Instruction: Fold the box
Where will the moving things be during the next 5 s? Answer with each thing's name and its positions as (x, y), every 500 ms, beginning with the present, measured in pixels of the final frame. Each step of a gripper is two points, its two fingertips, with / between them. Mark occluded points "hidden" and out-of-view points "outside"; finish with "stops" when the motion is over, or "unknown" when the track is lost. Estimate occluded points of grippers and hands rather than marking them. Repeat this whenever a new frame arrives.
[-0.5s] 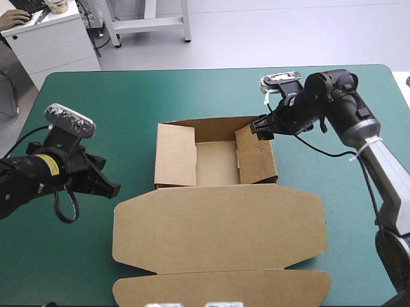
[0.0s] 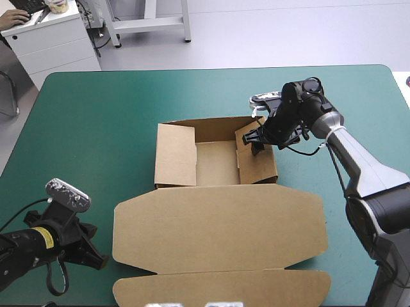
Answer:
brown cardboard box: (220, 219) (240, 212) (259, 205) (298, 193) (340, 181) stops
left gripper: (108, 258)/(101, 268) (108, 259)/(101, 270) (109, 261)/(101, 272) (109, 262)/(101, 273) (109, 261)/(101, 273) (108, 260)/(100, 272) (108, 259)/(100, 271) (110, 258)/(103, 270) (118, 268)/(111, 279) (112, 280)/(105, 292) (108, 290)/(100, 302)
right gripper: (255, 154)/(252, 146) (264, 143)/(260, 136) (272, 132)/(267, 125) (329, 130)/(324, 122) (399, 129)/(394, 119) (400, 114)/(392, 100) (364, 92)/(357, 82) (317, 104)/(313, 97) (301, 175)/(298, 167) (316, 262)/(311, 250) (321, 287)/(316, 275)

